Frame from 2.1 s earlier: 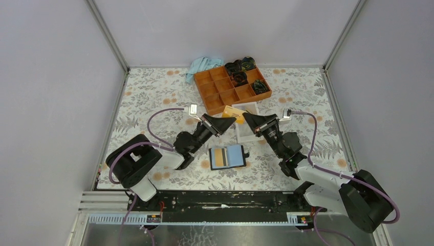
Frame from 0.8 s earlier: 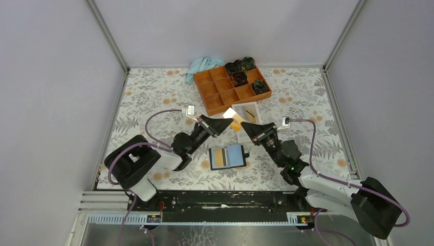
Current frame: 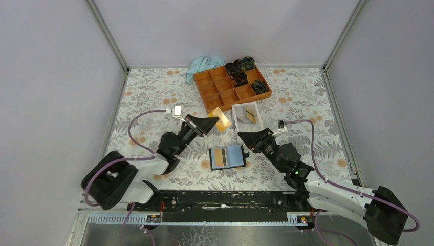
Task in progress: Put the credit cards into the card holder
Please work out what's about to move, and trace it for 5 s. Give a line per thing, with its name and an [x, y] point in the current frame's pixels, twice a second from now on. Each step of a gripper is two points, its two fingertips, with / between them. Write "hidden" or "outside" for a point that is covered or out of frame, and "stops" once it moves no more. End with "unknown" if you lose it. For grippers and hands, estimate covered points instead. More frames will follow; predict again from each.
gold credit card: [220, 120] [216, 135] [219, 148] [222, 160] [223, 159] stops
robot's left gripper: [217, 116]/[217, 116] [216, 132]/[216, 132] [221, 153]/[221, 153] [222, 157]/[222, 157] [224, 156]/[224, 156] stops
robot's right gripper: [239, 132]/[241, 133] [239, 142]/[239, 142] [239, 152]/[239, 152] [239, 154]/[239, 154] stops

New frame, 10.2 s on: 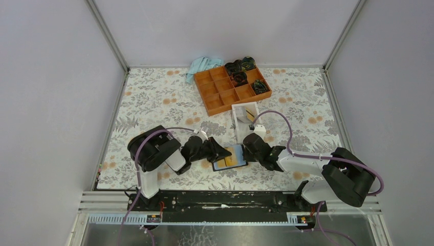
robot's left gripper: [230, 153]/[231, 151] [228, 152]/[231, 150] [227, 151]/[232, 149] [226, 152]/[233, 151] [223, 153]/[232, 152] [220, 154]/[230, 153] [220, 154]/[230, 154] [219, 155]/[229, 154] [215, 156]/[227, 155] [217, 157]/[221, 156] [217, 158]/[217, 158]

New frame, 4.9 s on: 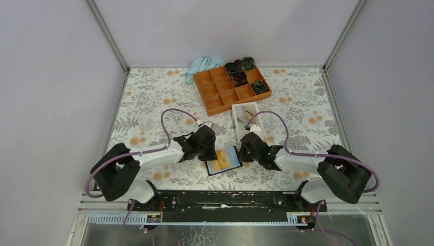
gold credit card: [223, 159] [223, 159] [224, 159] [225, 159] [227, 158] [227, 158] [227, 158] [227, 158] [229, 158] stops

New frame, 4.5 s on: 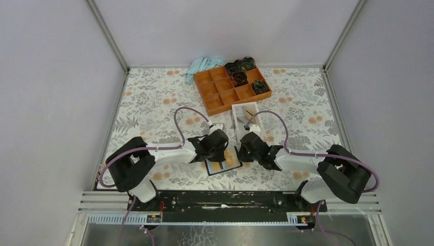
robot's left gripper: [224, 158]/[224, 158] [223, 154]/[223, 154] [216, 163]/[216, 163] stops
robot's right gripper: [238, 155]/[238, 155] [240, 155]/[241, 155] [242, 156]/[244, 155] [245, 156]/[247, 156] [243, 155]/[246, 155] [241, 156]/[244, 156] [239, 157]/[242, 156] [239, 156]/[242, 156] [238, 155]/[241, 154] [237, 154]/[240, 153] [233, 156]/[236, 156]

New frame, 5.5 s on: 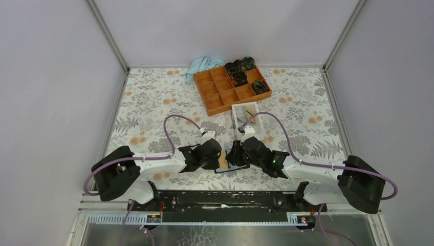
robot's left gripper: [219, 164]/[219, 164] [218, 164]/[218, 164] [214, 162]/[214, 162] [218, 160]/[218, 160] [221, 158]/[221, 158] [227, 156]/[227, 156] [233, 155]/[233, 155] [234, 158]/[234, 158] stops
robot's right gripper: [226, 157]/[229, 157] [222, 158]/[225, 158] [220, 158]/[223, 157] [225, 151]/[229, 149] [232, 120]/[245, 118] [241, 111]/[254, 109] [242, 112]/[255, 111] [242, 114]/[254, 114] [244, 113]/[249, 113] [247, 113]/[249, 113] [248, 111]/[250, 111]

